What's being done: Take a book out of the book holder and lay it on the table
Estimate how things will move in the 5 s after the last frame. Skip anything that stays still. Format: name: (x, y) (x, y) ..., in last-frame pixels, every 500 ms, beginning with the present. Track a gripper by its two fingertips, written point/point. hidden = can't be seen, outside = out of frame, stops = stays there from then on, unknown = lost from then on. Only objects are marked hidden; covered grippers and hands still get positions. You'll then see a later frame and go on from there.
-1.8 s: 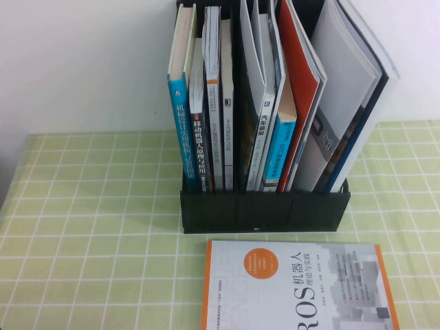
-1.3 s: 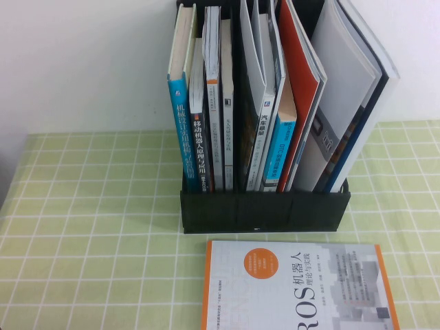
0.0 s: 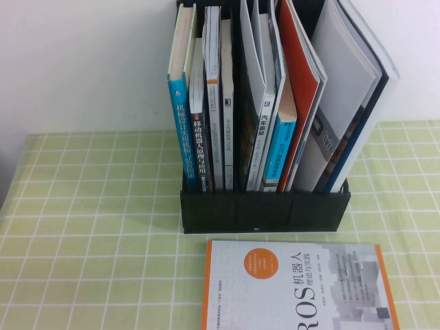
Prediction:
robot's left gripper: outside outside outside (4, 174)/(4, 174) (78, 195)/(78, 195) (233, 104)/(233, 104) (334, 29)/(334, 29) (374, 27)/(374, 27) (399, 60)/(399, 60) (390, 61)/(390, 61) (380, 60)/(380, 60)
robot's right gripper: outside outside outside outside outside outside (432, 114)/outside (402, 136)/(421, 132) (394, 132)/(412, 127) (373, 108)/(391, 101) (369, 110)/(388, 102)

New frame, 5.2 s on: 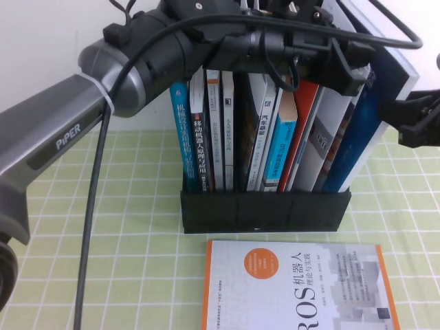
white and blue catalogue: (362, 96) (363, 96) (367, 87) (386, 72) (354, 217) (360, 233) (326, 251) (306, 274) (310, 282) (314, 290) (316, 294)
white book with grey stripe: (325, 96) (325, 96) (316, 93) (301, 93) (340, 97) stops
robot's left gripper: (371, 57)/(371, 57) (371, 60)/(371, 60) (347, 51)/(347, 51) outside outside (134, 168)/(134, 168) (101, 236)/(101, 236) (93, 231)/(93, 231) (91, 238)/(91, 238) (96, 229)/(96, 229) (100, 227)/(100, 227)
robot's right gripper: (379, 109)/(399, 101) (358, 110)/(373, 104) (365, 81)/(372, 78) outside (425, 179)/(424, 160) (399, 212)/(400, 196) (331, 213)/(331, 200) (274, 303)/(273, 290) (260, 316)/(262, 305) outside/(279, 313) outside/(210, 320)

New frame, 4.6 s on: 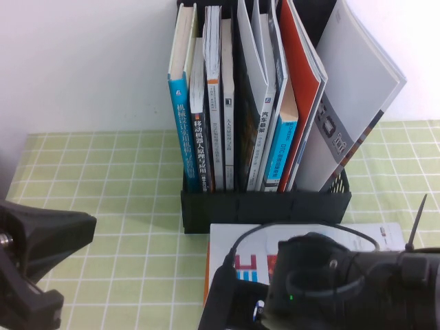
robot's left gripper: (97, 227)/(97, 227) (111, 238)/(111, 238) outside (148, 323)/(148, 323) outside (39, 301)/(39, 301) outside outside stops
robot's right gripper: outside/(288, 327) (227, 283)/(228, 276) (385, 258)/(385, 257) (395, 304)/(395, 304) (394, 304)/(395, 304) (394, 304)/(395, 304) (395, 304)/(395, 304) (395, 304)/(395, 304) (405, 298)/(405, 298) outside outside

